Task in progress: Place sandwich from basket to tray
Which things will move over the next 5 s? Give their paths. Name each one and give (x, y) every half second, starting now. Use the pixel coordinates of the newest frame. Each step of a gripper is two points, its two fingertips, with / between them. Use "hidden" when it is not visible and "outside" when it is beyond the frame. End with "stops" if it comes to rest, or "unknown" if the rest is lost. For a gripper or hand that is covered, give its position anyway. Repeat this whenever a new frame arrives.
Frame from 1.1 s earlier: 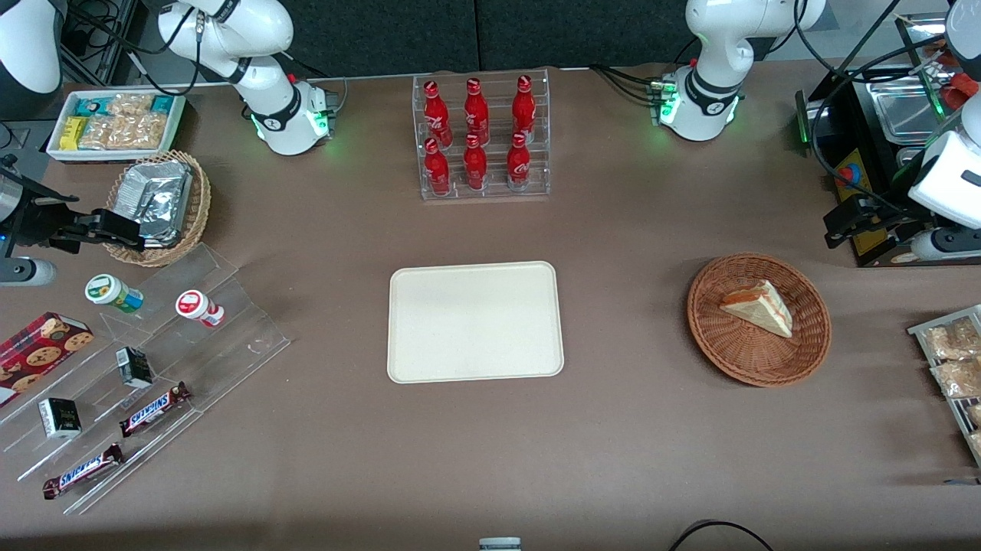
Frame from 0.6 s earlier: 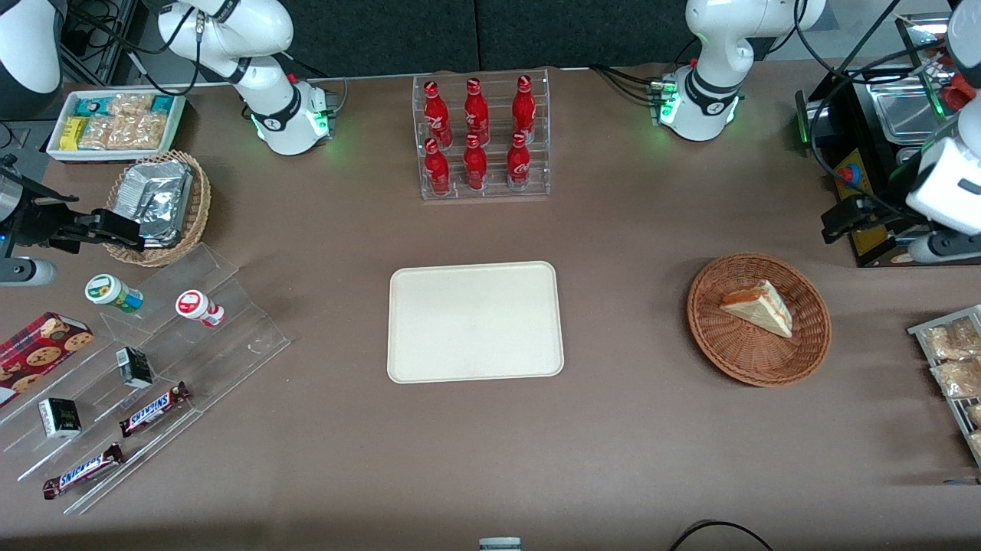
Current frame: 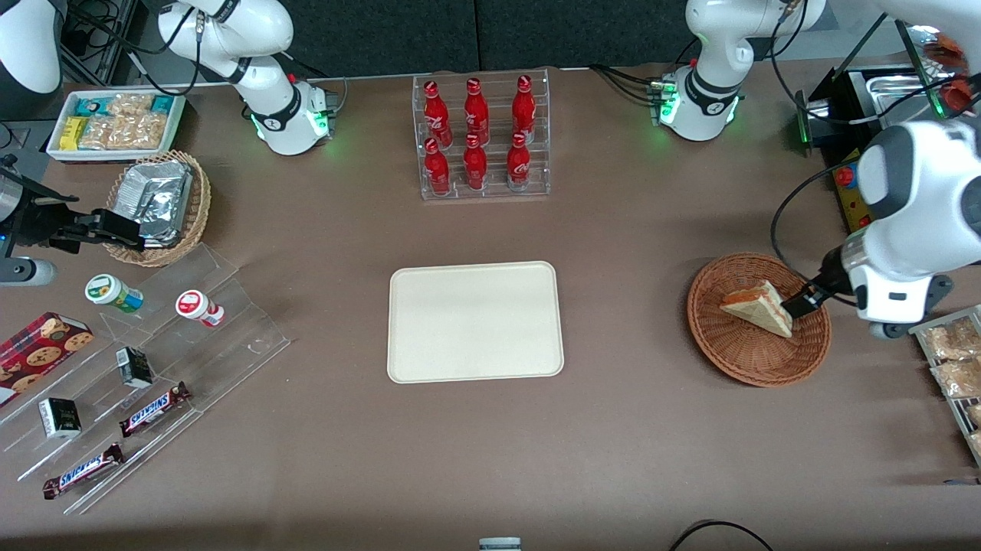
triangular sandwich: (760, 308) (760, 308) (760, 309) (760, 310) (760, 315) (758, 315) (683, 304) (594, 299) (534, 325) (498, 329) (491, 331)
gripper: (787, 306)/(822, 274) (785, 311)/(803, 277) (773, 319)/(785, 283) (754, 320)/(768, 286) (751, 315)/(757, 301) (758, 312)/(762, 304) (688, 299)/(694, 291) (579, 275)/(587, 271) (520, 299)/(528, 297) (487, 305)/(494, 305) (486, 320)/(494, 320)

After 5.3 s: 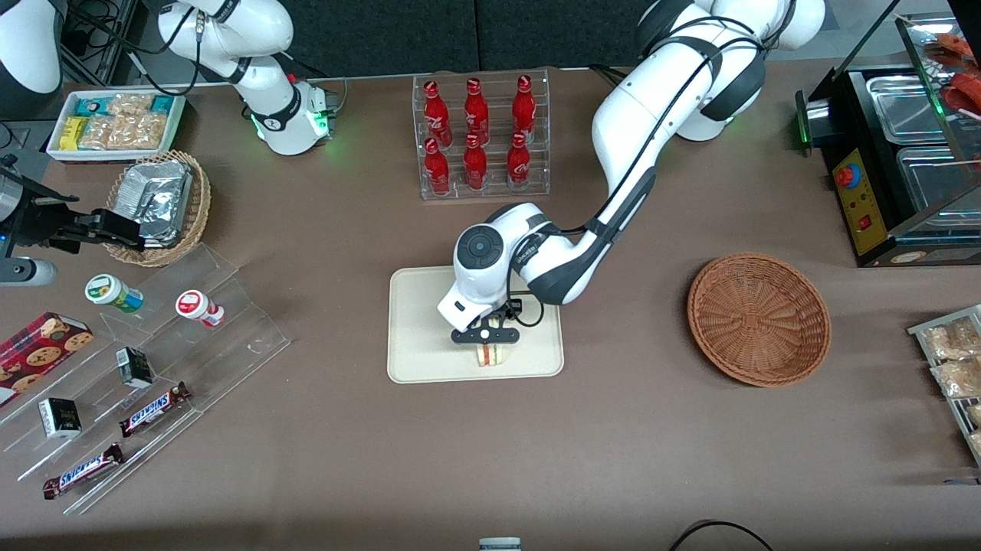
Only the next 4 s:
gripper: (476, 322)/(499, 321) (497, 323)/(544, 317) (596, 314)/(648, 311) (684, 283)/(735, 283) (783, 238)/(840, 235) (820, 230)/(881, 226) (839, 226)/(901, 221) (845, 218)/(908, 212) (851, 208)/(915, 201)

